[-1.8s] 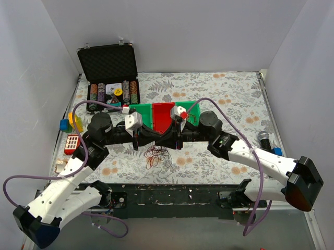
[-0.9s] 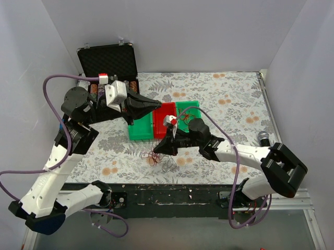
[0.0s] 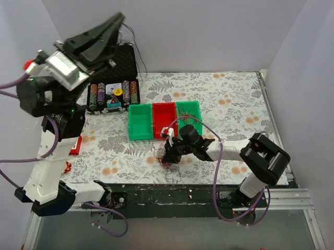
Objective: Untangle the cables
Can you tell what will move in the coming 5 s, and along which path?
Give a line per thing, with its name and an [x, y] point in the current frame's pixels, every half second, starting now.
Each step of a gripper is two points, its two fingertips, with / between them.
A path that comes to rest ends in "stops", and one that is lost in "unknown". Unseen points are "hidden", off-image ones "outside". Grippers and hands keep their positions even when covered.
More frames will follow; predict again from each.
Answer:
thin black cable: [146, 86] [108, 80] [143, 100] [128, 116] [134, 122] [139, 128] [145, 129] [148, 124] [147, 108] [147, 111] [142, 112]
robot's left gripper: [120, 12]/[122, 14] [80, 16]/[83, 18] [128, 55]/[130, 56] [130, 66]/[132, 66] [139, 75]/[141, 76] [147, 83]/[148, 84] [150, 84]/[151, 85] [130, 80]/[132, 81] [136, 107]/[137, 107] [146, 109]/[151, 113] [137, 111]/[153, 126]
robot's right gripper: [161, 161]/[161, 161] [166, 165]/[166, 164] [164, 157]/[164, 157] [168, 158]/[168, 158] [163, 142]/[169, 129] [151, 126]/[158, 110] [142, 122]/[147, 108] [150, 108]/[150, 108] [151, 87]/[151, 87] [142, 88]/[142, 88] [135, 90]/[135, 90]

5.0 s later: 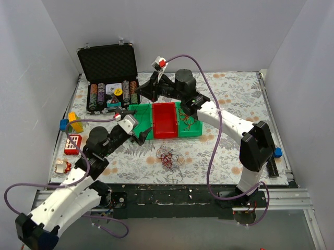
thin black cable: [142, 112] [142, 116] [142, 118] [141, 121] [136, 126] [137, 123] [138, 120] [138, 122] [139, 124] stops
robot's left gripper: [137, 111]/[152, 127] [122, 108]/[142, 122] [134, 108]/[151, 121] [142, 110]/[152, 118] [142, 110]/[143, 111] [142, 105]/[143, 106] [143, 101]/[144, 101] [142, 108]/[143, 109] [145, 109]/[146, 109] [142, 112]/[151, 115] [139, 97]/[153, 101]
robot's right gripper: [135, 90]/[135, 90] [138, 95]/[138, 95] [133, 100]/[133, 100] [129, 100]/[129, 100] [133, 106]/[136, 102] [156, 118]/[161, 111] [167, 120]/[171, 116] [169, 118]/[173, 115] [169, 119]/[173, 115] stops

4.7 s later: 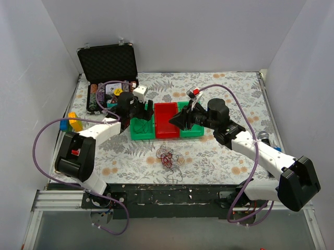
thin black cable: [171, 166] [171, 166] [171, 166] [171, 166] [171, 166] [171, 165] [171, 161] [170, 154] [172, 148] [166, 109] [145, 93]
thin red cable: [166, 158] [166, 158] [166, 158] [166, 158] [166, 159] [167, 157] [168, 154] [169, 151] [175, 160] [179, 160] [149, 142]
thin white cable: [175, 161] [175, 161] [175, 161] [175, 161] [175, 161] [174, 163] [173, 165] [176, 165] [177, 164] [182, 166] [184, 165]
thin white cable: [168, 158] [168, 158] [168, 158] [168, 158] [168, 158] [168, 157] [169, 154] [169, 151] [174, 160] [178, 155] [147, 136]
robot's left gripper: [141, 107]/[153, 112] [138, 96]/[151, 101] [154, 125]/[158, 140] [165, 142]/[163, 157] [166, 154]/[166, 156] [168, 144]/[168, 145] [167, 142]/[167, 143] [169, 135]/[169, 137] [171, 114]/[171, 116] [153, 59]/[154, 61] [116, 13]/[119, 15]
robot's right gripper: [169, 120]/[173, 117] [169, 121]/[172, 118] [173, 143]/[176, 141] [176, 153]/[178, 151] [176, 153]/[178, 151] [173, 146]/[179, 138] [168, 147]/[171, 135] [162, 146]/[165, 136] [167, 153]/[168, 148] [170, 160]/[173, 154] [171, 163]/[176, 157]

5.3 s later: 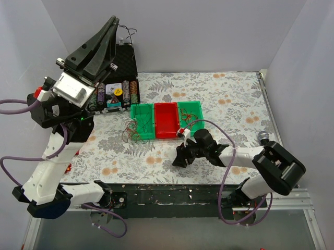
thin black cable: [133, 86] [143, 112] [159, 107] [146, 113] [150, 106] [155, 103] [152, 105] [148, 100] [135, 76] [114, 46] [122, 92]
thin red cable: [131, 132] [151, 162] [176, 147] [153, 155] [158, 151] [163, 151] [161, 148] [156, 155] [158, 161] [167, 164] [166, 163]
thin white cable: [130, 125] [147, 159] [174, 146] [150, 154] [155, 148] [161, 148] [159, 149] [157, 155] [162, 161] [173, 164] [173, 163]
robot's left gripper: [115, 15]/[117, 17] [132, 44]/[134, 46] [139, 51]/[141, 53] [139, 45]/[141, 47] [135, 40]/[137, 42] [139, 42]/[141, 44] [142, 43]/[144, 45] [138, 24]/[140, 26] outside outside [117, 21]/[119, 22]
robot's right gripper: [172, 164]/[176, 158] [160, 135]/[163, 121] [156, 139]/[158, 128] [155, 141]/[156, 141] [156, 148]/[158, 139] [152, 136]/[153, 131] [152, 139]/[153, 138] [150, 145]/[150, 145] [150, 152]/[150, 152] [159, 163]/[159, 161] [153, 152]/[156, 146]

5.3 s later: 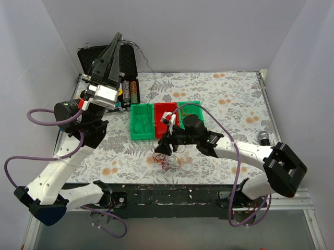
thin black cable: [147, 94] [144, 98] [142, 95] [140, 94] [140, 94] [138, 91] [130, 78] [136, 88] [140, 98] [142, 108] [142, 116]
robot's left gripper: [119, 32]/[121, 33] [121, 32]/[123, 33] [117, 28]/[119, 28] [123, 34]/[125, 35] [122, 40]/[123, 41] [117, 36]/[119, 37] [104, 16]/[106, 16] [121, 39]/[122, 39] [123, 41]/[124, 41] [138, 71]/[139, 71] [141, 91]/[142, 92]
robot's right gripper: [154, 150]/[158, 143] [155, 151]/[160, 140] [159, 142]/[168, 131] [167, 129]/[179, 122] [171, 133]/[184, 126] [172, 132]/[185, 126] [173, 133]/[185, 127] [173, 133]/[185, 127] [173, 133]/[185, 127] [176, 135]/[188, 129] [183, 142]/[196, 138]

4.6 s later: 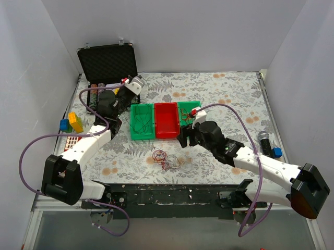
thin black cable: [142, 111] [142, 118] [142, 124] stops
thin white cable: [186, 165] [186, 165] [186, 165] [187, 164] [184, 147] [176, 129] [172, 124] [169, 119] stops
robot's left gripper: [140, 76]/[141, 76] [142, 97]/[142, 97] [144, 118]/[144, 119] [143, 103]/[151, 117] [142, 87]/[154, 106] [139, 92]/[152, 111] [137, 89]/[151, 108] [149, 114]/[155, 133] [155, 137]/[156, 146] [153, 144]/[154, 152] [154, 144]/[154, 148]
robot's right gripper: [177, 136]/[189, 131] [185, 146]/[198, 142] [187, 154]/[199, 149] [184, 159]/[188, 157] [187, 142]/[187, 142] [177, 111]/[177, 111] [165, 112]/[174, 106] [172, 131]/[178, 125] [173, 149]/[177, 144] [163, 149]/[165, 144] [159, 152]/[161, 148]

